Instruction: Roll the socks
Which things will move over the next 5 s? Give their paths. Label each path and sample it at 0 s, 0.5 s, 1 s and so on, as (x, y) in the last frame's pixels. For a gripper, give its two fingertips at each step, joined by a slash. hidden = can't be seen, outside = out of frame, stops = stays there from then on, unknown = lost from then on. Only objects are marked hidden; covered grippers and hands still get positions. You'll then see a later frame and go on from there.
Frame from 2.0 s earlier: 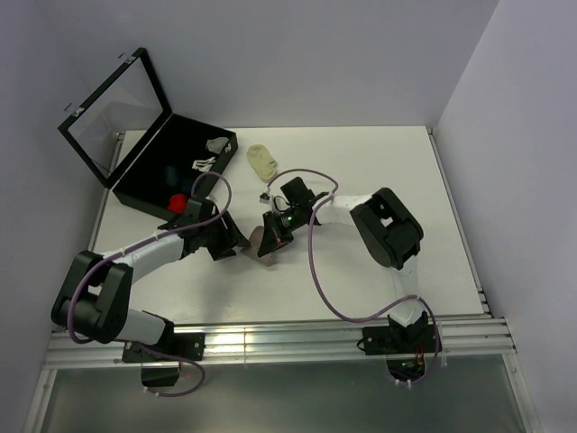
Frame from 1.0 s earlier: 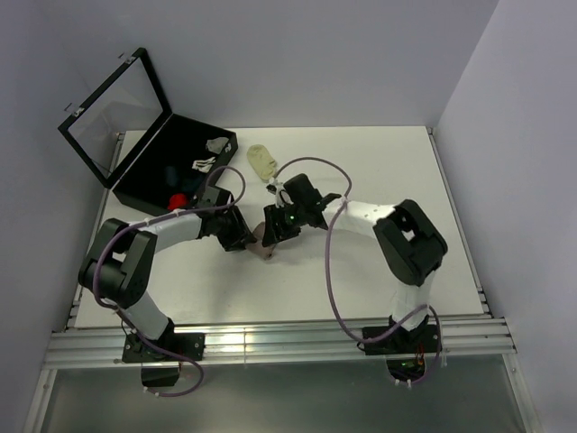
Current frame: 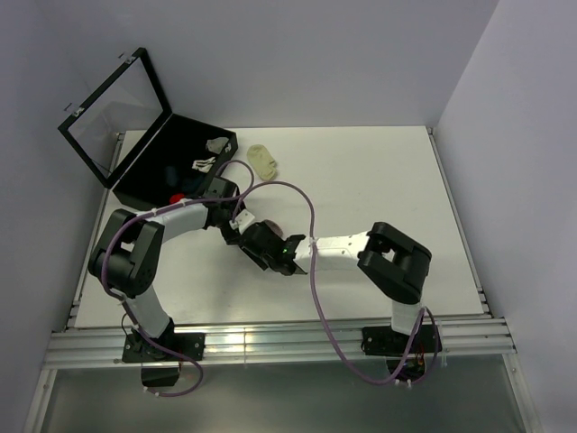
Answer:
taupe sock: (265, 235) (264, 235) (259, 241) (258, 246) (258, 247) hidden hidden hidden (253, 247) (254, 249) (255, 253)
robot's left gripper: (247, 242)/(257, 237) (245, 241)/(257, 235) (227, 237)/(241, 227) (236, 252)/(249, 242) (240, 253)/(252, 244) (240, 251)/(253, 242) (241, 251)/(253, 242) (238, 246)/(252, 237) (217, 224)/(229, 214) (226, 252)/(238, 242) (238, 256)/(249, 245)
robot's right gripper: (262, 254)/(272, 244) (263, 250)/(264, 248) (261, 255)/(264, 253) (256, 258)/(258, 259) (257, 251)/(266, 250) (247, 253)/(259, 240) (251, 258)/(261, 244) (255, 251)/(255, 251) (256, 251)/(257, 251) (255, 251)/(256, 251) (257, 256)/(258, 256)

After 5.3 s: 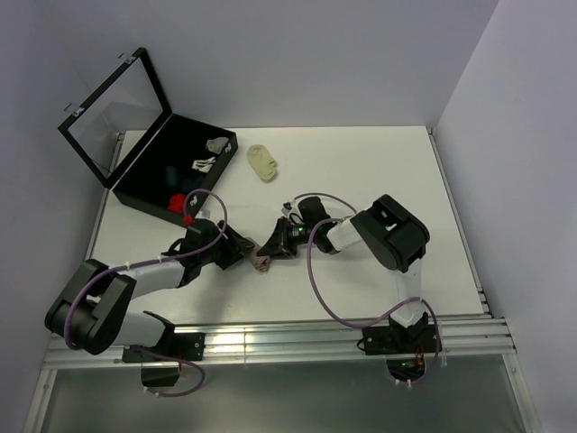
taupe sock: (256, 255) (259, 255) (261, 252) (266, 248) (271, 247) (241, 224) (186, 190) hidden hidden (158, 198) (158, 198)
robot's left gripper: (242, 255)/(253, 244) (251, 250)/(259, 240) (257, 244)/(260, 240) (258, 240)/(263, 236) (266, 240)/(272, 237) (243, 235)/(250, 233) (165, 167)/(172, 163) (151, 162)/(157, 158) (150, 178)/(156, 175) (144, 183)/(151, 180) (149, 184)/(156, 182)
robot's right gripper: (259, 256)/(260, 256) (261, 256)/(261, 257) (262, 252)/(269, 256) (294, 250)/(306, 251) (314, 251)/(327, 251) (319, 251)/(330, 250) (317, 233)/(332, 231) (316, 223)/(333, 221) stops

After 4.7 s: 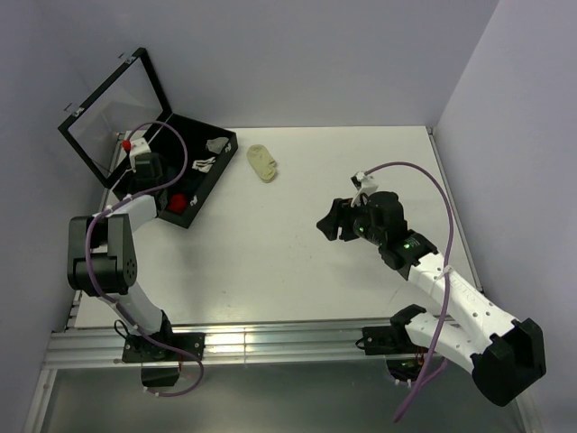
robot's left gripper: (145, 184)/(152, 181) (150, 184)/(157, 182) (153, 190)/(160, 188) (157, 196)/(163, 193) (157, 197)/(163, 195) (154, 197)/(164, 192) (153, 195)/(164, 189) (155, 197)/(163, 192) (156, 196)/(166, 189) (142, 183)/(154, 173) (80, 151)/(105, 131)
robot's right gripper: (318, 223)/(334, 221) (319, 222)/(335, 219) (321, 222)/(336, 219) (322, 222)/(337, 219) (321, 223)/(337, 220) (323, 223)/(338, 220) (325, 224)/(341, 220) (326, 224)/(341, 220) (326, 224)/(341, 221) (334, 211)/(351, 207) (380, 190)/(412, 192)

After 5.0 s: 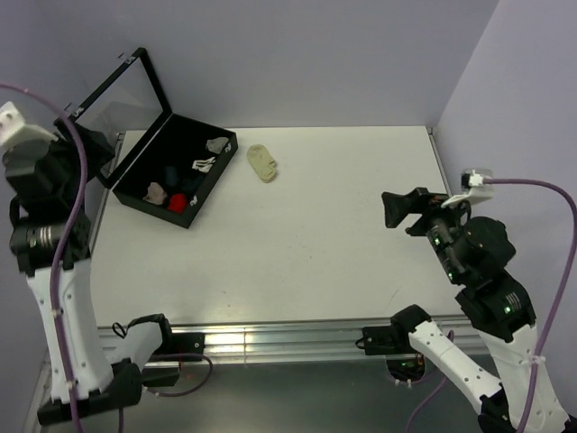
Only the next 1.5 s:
robot's left gripper: (74, 154)/(100, 133) (56, 216)/(85, 188) (54, 245)/(82, 213) (66, 241)/(90, 208)
robot's right gripper: (385, 191)/(418, 193) (446, 208)/(482, 216) (437, 211)/(474, 218) (433, 208)/(470, 215)

